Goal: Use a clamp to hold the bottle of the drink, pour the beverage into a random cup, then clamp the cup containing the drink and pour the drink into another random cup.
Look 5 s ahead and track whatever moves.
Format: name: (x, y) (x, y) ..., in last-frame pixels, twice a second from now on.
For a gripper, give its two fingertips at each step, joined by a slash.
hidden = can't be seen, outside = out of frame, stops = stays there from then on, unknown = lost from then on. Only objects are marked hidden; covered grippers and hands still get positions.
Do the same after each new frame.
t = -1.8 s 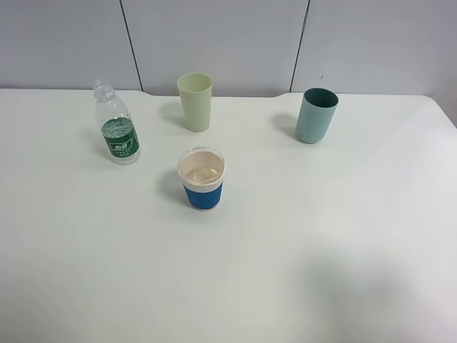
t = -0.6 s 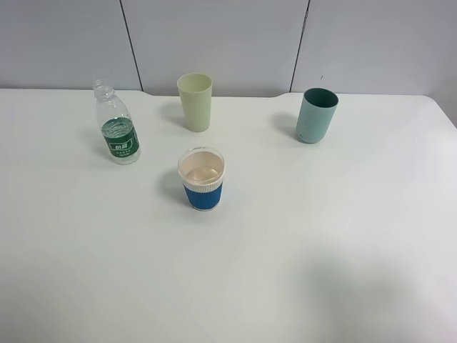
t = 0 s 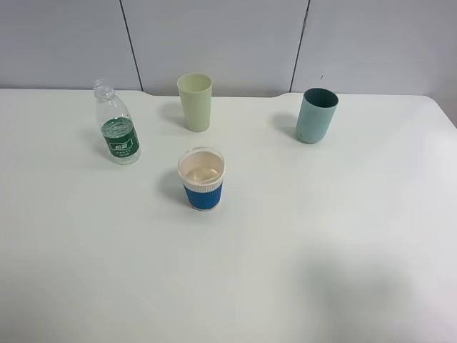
black robot gripper: outside outside outside (261, 152)/(309, 109) (253, 166)/(300, 121) (246, 188)/(291, 144) (235, 207)/(277, 162) (219, 222)/(255, 176) (205, 229)/(238, 182) (192, 220)/(227, 177) (182, 211)/(215, 173)

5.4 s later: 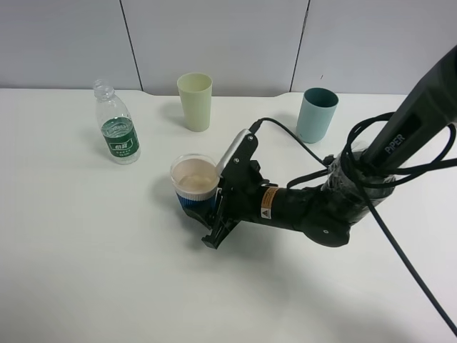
clear cup with blue and white sleeve: (196, 186) (196, 183) (213, 155) (237, 126) (258, 87) (250, 71) (241, 55) (231, 40) (220, 40) (215, 42) (214, 41)
black robot gripper: (185, 209)/(210, 180) (184, 206)/(211, 178) (198, 178)/(225, 153) (220, 148)/(247, 128) (242, 107)/(266, 92) (236, 90)/(259, 75) (230, 72)/(251, 58) (223, 55)/(244, 41) (213, 58)/(233, 38) (209, 61)/(229, 37) (210, 62)/(227, 33)

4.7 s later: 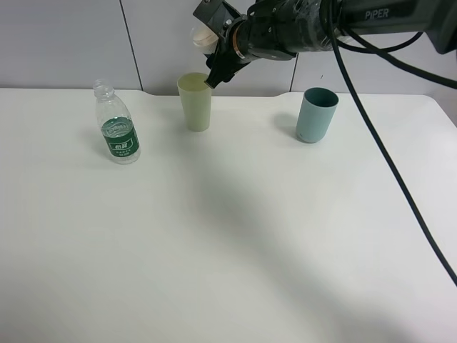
clear cup with blue and white sleeve: (214, 42) (214, 40) (213, 38) (212, 36) (212, 34) (212, 33) (212, 31) stops
black robot gripper: (208, 62)/(228, 36) (211, 61)/(227, 31) (214, 60)/(225, 26) (216, 59)/(224, 21) (217, 58)/(224, 19) (217, 57)/(224, 17) (218, 56)/(224, 15) (221, 54)/(223, 13) (222, 53)/(222, 11) stops

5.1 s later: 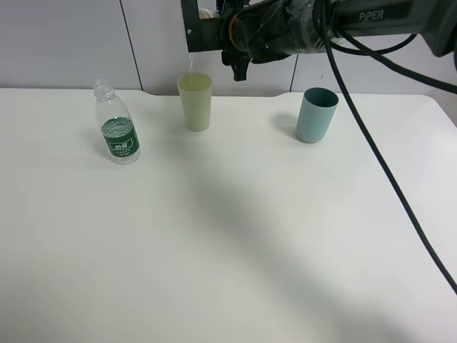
clear cup with blue and white sleeve: (214, 29) (214, 29) (213, 29) (213, 29) (211, 30) (208, 32) (216, 24) (226, 14) (237, 4) (212, 18) (198, 46)
black robot gripper: (224, 52)/(221, 9) (224, 52)/(219, 9) (225, 50)/(218, 8) (227, 49)/(216, 7) (228, 46)/(211, 8) (228, 42)/(203, 10) (228, 37)/(214, 9) (227, 32)/(230, 8) (227, 27)/(246, 7) (198, 43)/(222, 25) (179, 73)/(208, 54)

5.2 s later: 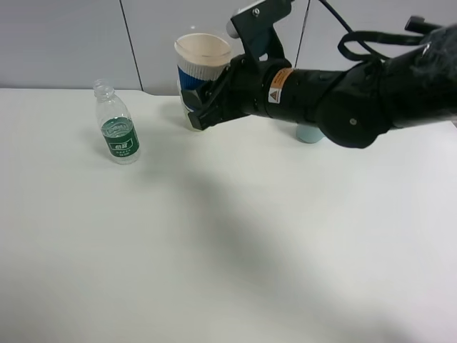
clear cup with blue and white sleeve: (204, 69) (210, 113) (209, 136) (211, 149) (211, 157) stops
black robot gripper: (184, 96)/(214, 76) (192, 136)/(220, 116) (192, 157)/(219, 138) (194, 169)/(221, 150) (195, 176)/(222, 156) (191, 173)/(225, 149) (186, 146)/(233, 115) (210, 93)/(263, 64) (316, 38)/(371, 9) outside outside

